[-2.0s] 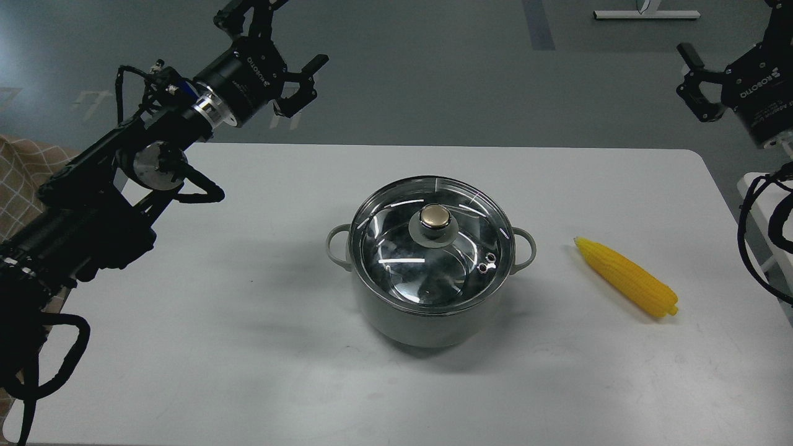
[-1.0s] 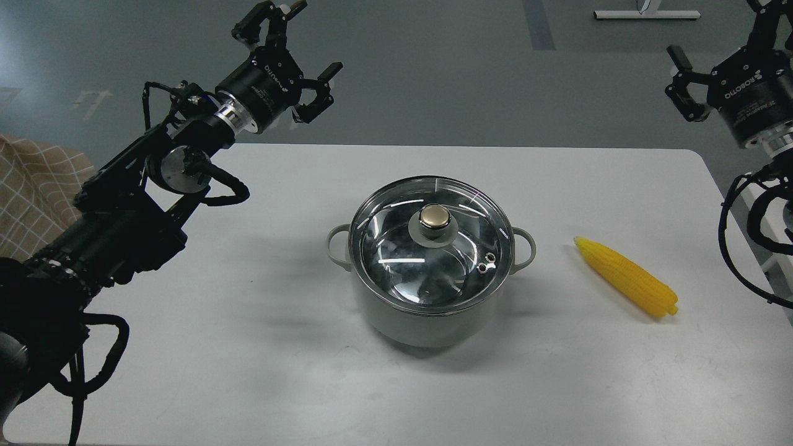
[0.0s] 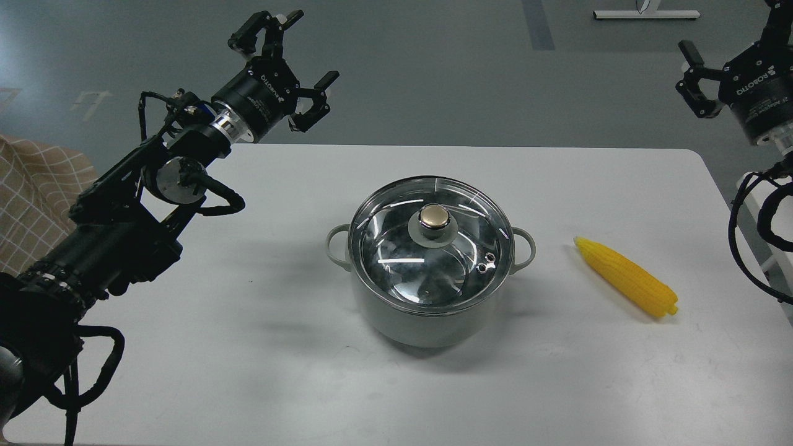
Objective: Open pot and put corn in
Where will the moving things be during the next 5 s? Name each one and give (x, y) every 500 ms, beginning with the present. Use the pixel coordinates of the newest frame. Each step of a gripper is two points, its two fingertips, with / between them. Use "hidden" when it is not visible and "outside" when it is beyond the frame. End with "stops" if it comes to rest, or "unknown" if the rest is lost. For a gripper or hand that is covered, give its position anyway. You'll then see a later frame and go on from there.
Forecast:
glass pot lid: (432, 244) (432, 244) (432, 244) (432, 244) (432, 244) (432, 244) (432, 243) (430, 233) (410, 202) (280, 197) (218, 213)
robot's left gripper: (298, 15)/(333, 70) (315, 10)/(346, 68) (431, 53)/(407, 83) (447, 175)/(412, 132) (443, 225)/(414, 178) (440, 228)/(412, 186) (448, 235)/(426, 202) (442, 218)/(438, 214) (418, 179)/(415, 174) (261, 156)/(257, 151) (205, 180)/(200, 177)
robot's right gripper: outside/(687, 43) outside/(708, 47) (779, 40)/(713, 92) (773, 46)/(709, 97) (771, 53)/(707, 103) (770, 53)/(707, 103) (769, 59)/(706, 108) (769, 60)/(706, 109) (769, 61)/(707, 110) (770, 62)/(707, 111) (766, 68)/(704, 116)

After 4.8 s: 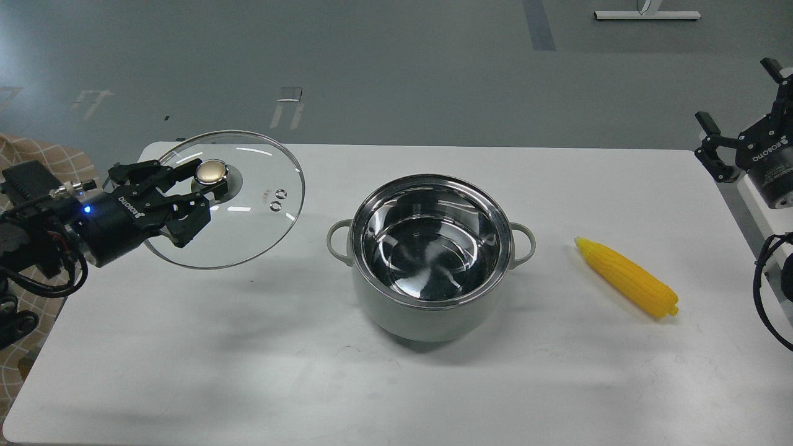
glass pot lid: (221, 199) (213, 235) (207, 262) (212, 269) stops
yellow corn cob: (629, 278) (629, 278) (629, 278) (629, 278) (629, 278) (629, 278) (629, 278) (629, 278) (629, 278) (628, 278) (615, 248)
robot's left gripper: (219, 177)/(215, 173) (207, 218)/(202, 215) (211, 246)/(196, 238) (218, 256)/(190, 240) (221, 237)/(187, 217) (192, 19)/(185, 50) outside/(249, 11) outside/(278, 28) outside/(281, 27) outside/(281, 28) outside/(282, 34)
robot's right gripper: (766, 66)/(704, 115) (765, 70)/(703, 117) (764, 71)/(703, 119) (764, 71)/(703, 118) (767, 70)/(706, 118) (747, 54)/(718, 108) (661, 164)/(696, 171) (641, 271)/(682, 250) (628, 294)/(664, 274) (626, 298)/(642, 290) (623, 287)/(625, 286)

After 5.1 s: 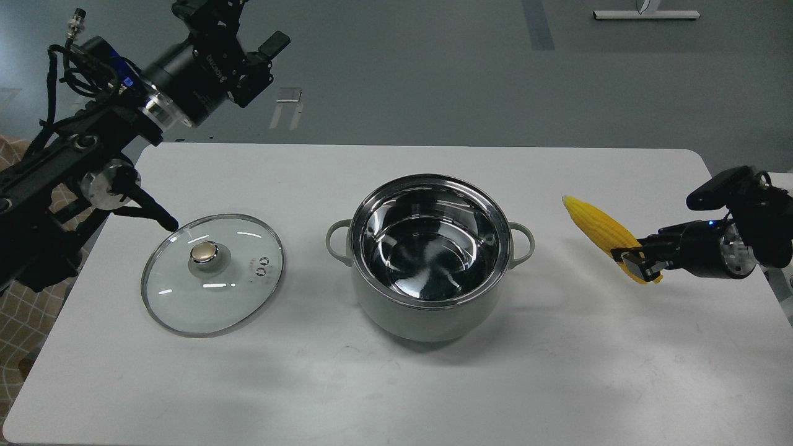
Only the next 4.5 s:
yellow corn cob: (612, 239) (534, 121) (438, 161) (420, 202) (419, 222) (420, 230) (427, 247) (435, 258) stops
robot's left gripper: outside/(282, 34) outside/(284, 34) outside/(285, 33) outside/(289, 34) outside/(286, 37) outside/(286, 44) outside/(286, 44) outside/(286, 44) outside/(282, 52) (253, 25)/(280, 78)
robot's right gripper: (621, 261)/(624, 259) (565, 131)/(568, 128) (456, 188)/(458, 185) (444, 233)/(448, 225) (438, 247)/(444, 237) (440, 257)/(450, 238) (439, 263)/(456, 233) (439, 249)/(460, 214) (469, 39)/(509, 32) outside/(577, 26)

